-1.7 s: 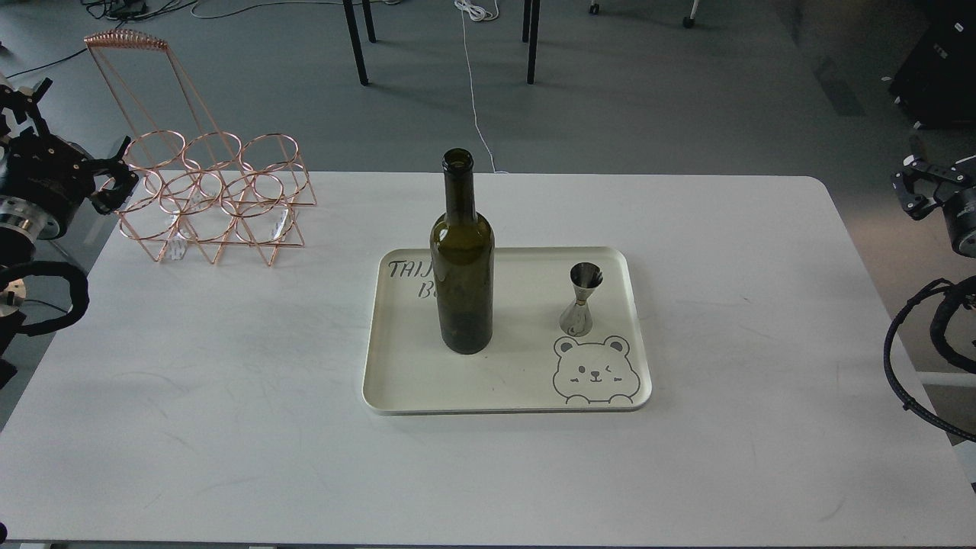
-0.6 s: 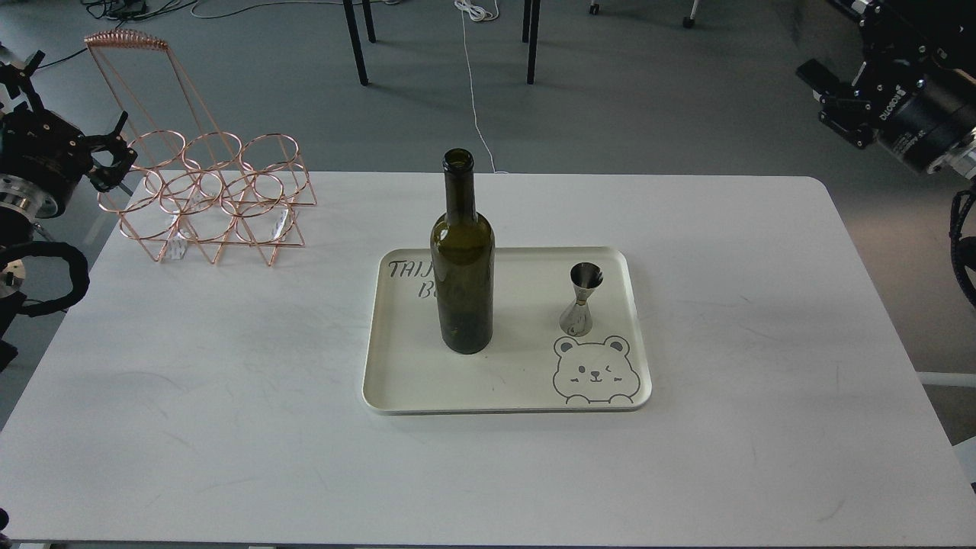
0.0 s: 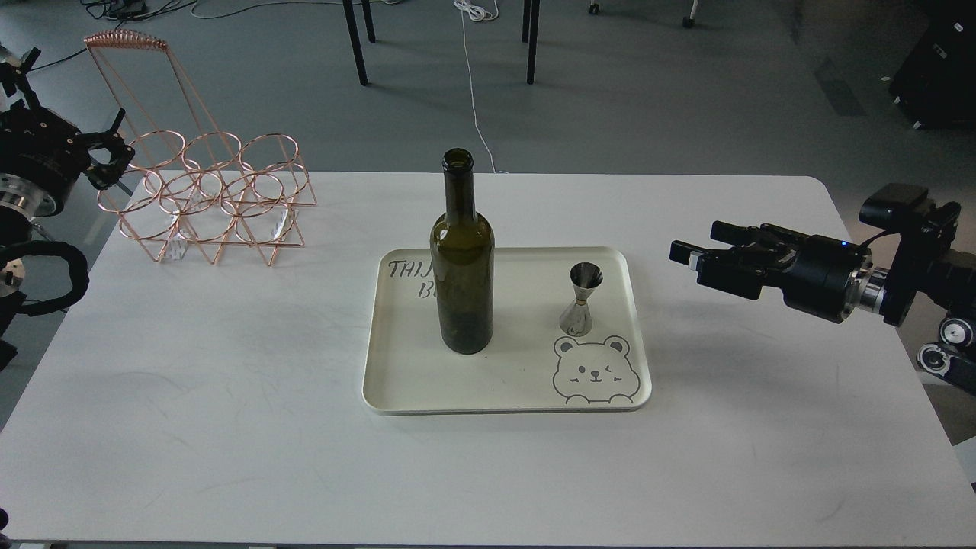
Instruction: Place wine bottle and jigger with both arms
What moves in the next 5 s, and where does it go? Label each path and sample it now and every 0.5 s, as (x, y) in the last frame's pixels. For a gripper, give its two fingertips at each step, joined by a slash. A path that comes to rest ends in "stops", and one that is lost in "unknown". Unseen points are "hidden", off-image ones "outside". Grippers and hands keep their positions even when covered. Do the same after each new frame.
steel jigger: (581, 299) (581, 299) (581, 299) (581, 299) (582, 292) (597, 258) (705, 216) (796, 240) (803, 273) (790, 285) (783, 291)
robot's left gripper: (37, 57)/(116, 109) (44, 64)/(121, 115) (42, 61)/(119, 113) (34, 57)/(113, 109) (30, 32)/(112, 86) (26, 30)/(108, 85) (28, 13)/(112, 70) (28, 3)/(112, 62) (25, 2)/(110, 61) outside/(107, 55) outside/(107, 52)
robot's right gripper: (672, 243)/(709, 227) (650, 317)/(687, 292) (584, 319)/(619, 290) (563, 301)/(585, 282) (570, 295)/(578, 288) (574, 276)/(581, 271) (690, 193)/(698, 191) (794, 247)/(804, 248) (788, 268)/(801, 269) (778, 279)/(797, 281) (768, 292)/(795, 293)

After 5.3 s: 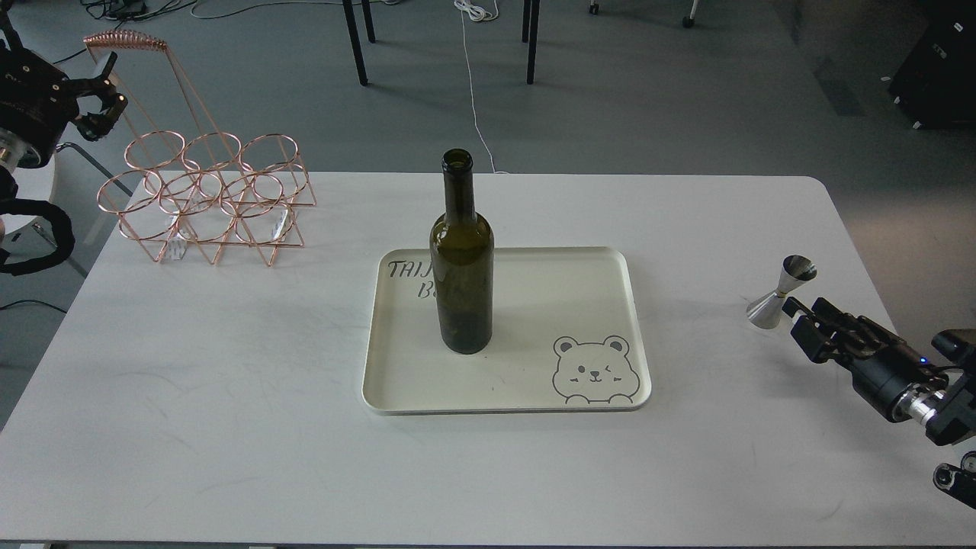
dark green wine bottle: (462, 262) (462, 262) (462, 262) (462, 262) (462, 262) (462, 262) (462, 262) (454, 256) (431, 197) (332, 147) (253, 114)
robot's left gripper: outside/(107, 52) outside/(102, 50) outside/(163, 40) (333, 112)/(306, 141) (429, 212)/(383, 165) (472, 213)/(434, 165) (490, 201)/(457, 165) (472, 185)/(462, 174) (445, 107)/(438, 103) outside outside
robot's right gripper: (787, 304)/(814, 305) (934, 219)/(961, 236) outside outside/(967, 130) outside outside outside outside stops

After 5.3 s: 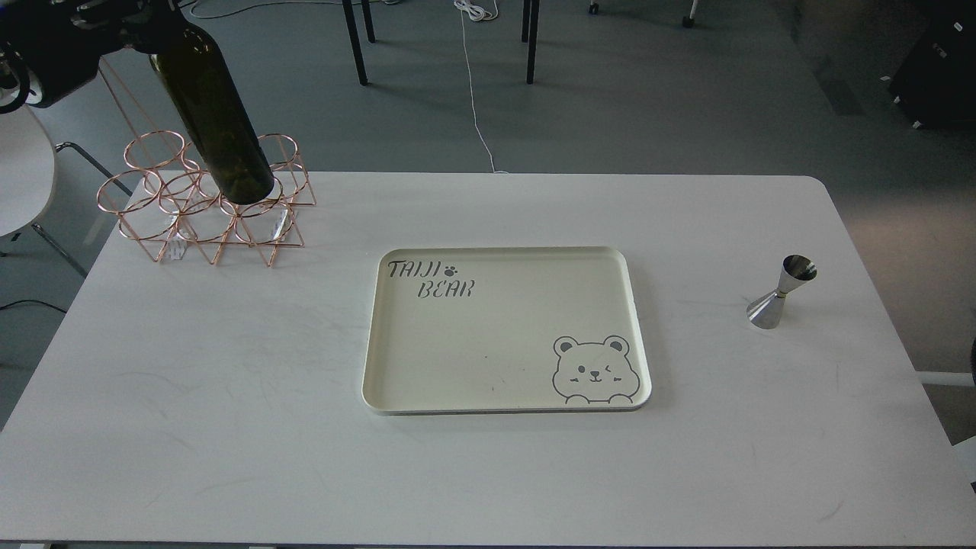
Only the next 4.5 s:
dark green wine bottle: (203, 93) (212, 110) (225, 129) (238, 151) (237, 162) stops
robot's left gripper: outside outside (215, 46)/(204, 43) (232, 63)/(214, 59) (246, 83)/(206, 75) (199, 5)/(150, 26) outside outside outside/(33, 82) (20, 93)/(107, 131)
robot's right gripper: outside outside outside outside outside outside outside outside outside outside/(916, 152)

